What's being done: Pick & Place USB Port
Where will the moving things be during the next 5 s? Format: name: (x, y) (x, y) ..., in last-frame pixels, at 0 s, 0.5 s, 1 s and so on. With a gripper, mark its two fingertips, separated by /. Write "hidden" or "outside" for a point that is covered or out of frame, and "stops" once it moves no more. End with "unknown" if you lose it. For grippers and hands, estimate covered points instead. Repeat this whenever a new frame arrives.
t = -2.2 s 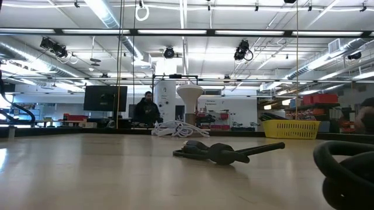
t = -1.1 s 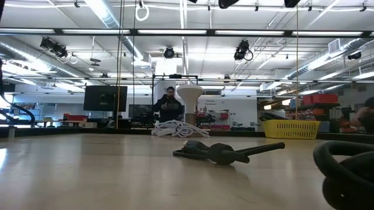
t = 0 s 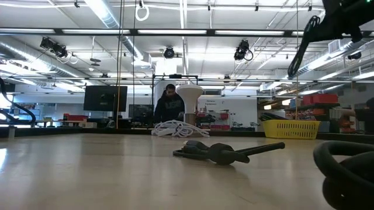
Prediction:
thin black cable bundle: (303, 47) (306, 63) (302, 88) (299, 89) (296, 90) (292, 99) (291, 102) (290, 106) (288, 109) (288, 112) (288, 114)
robot's left gripper: outside outside outside outside (186, 2)/outside stops
robot's right gripper: (303, 40)/(304, 40) (308, 58)/(308, 58) (298, 86)/(298, 86) (295, 74)/(295, 74) (289, 85)/(289, 85) (285, 96)/(285, 96) (285, 97)/(285, 97) (285, 104)/(285, 104) (283, 109)/(283, 108) (286, 111)/(288, 108) (285, 111)/(289, 107)

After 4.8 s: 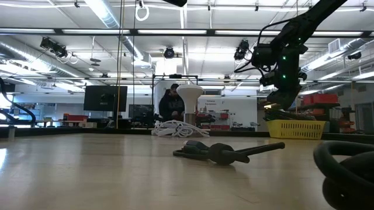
black cable with red strap: (356, 175) (356, 175) (356, 175) (356, 175) (356, 175) (356, 175) (356, 175) (355, 173) (345, 161) (308, 90) (286, 47)
robot's left gripper: (184, 3)/outside (184, 4)/outside (184, 4)/outside (183, 4)/outside (183, 4)/outside (183, 4)/outside (183, 4)/outside (183, 4)/outside (183, 4)/outside outside outside
robot's right gripper: (285, 111)/(289, 107) (282, 108)/(286, 103) (262, 90)/(265, 91) (259, 45)/(256, 55) outside/(291, 3) outside outside outside outside outside (301, 17)/(301, 17)

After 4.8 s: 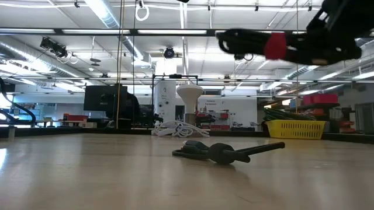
black cable with red strap: (286, 47) hidden hidden hidden hidden hidden hidden hidden hidden (215, 2) hidden
robot's right gripper: (330, 46)/(329, 47) outside outside outside outside outside outside outside outside outside outside

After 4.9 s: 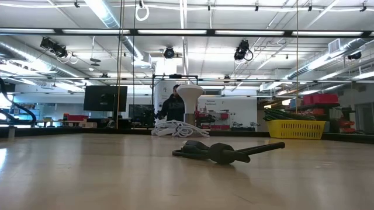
robot's left gripper: outside outside outside outside outside outside outside outside (131, 51)/(120, 52) (186, 113)/(179, 119) (194, 126)/(187, 134)

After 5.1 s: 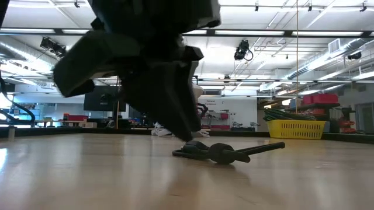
short black USB cable: (225, 153) (225, 153) (224, 151) (191, 128) (168, 127) (151, 138) (137, 148) (138, 147) (139, 147) hidden hidden
robot's left gripper: (198, 129)/(190, 139) (212, 141)/(201, 158) (210, 163)/(208, 166) (202, 150)/(201, 151) (114, 92)/(114, 92) (127, 89)/(124, 90) (154, 113)/(152, 114) (144, 149)/(147, 153) (140, 164)/(141, 165) (115, 144)/(115, 144) outside

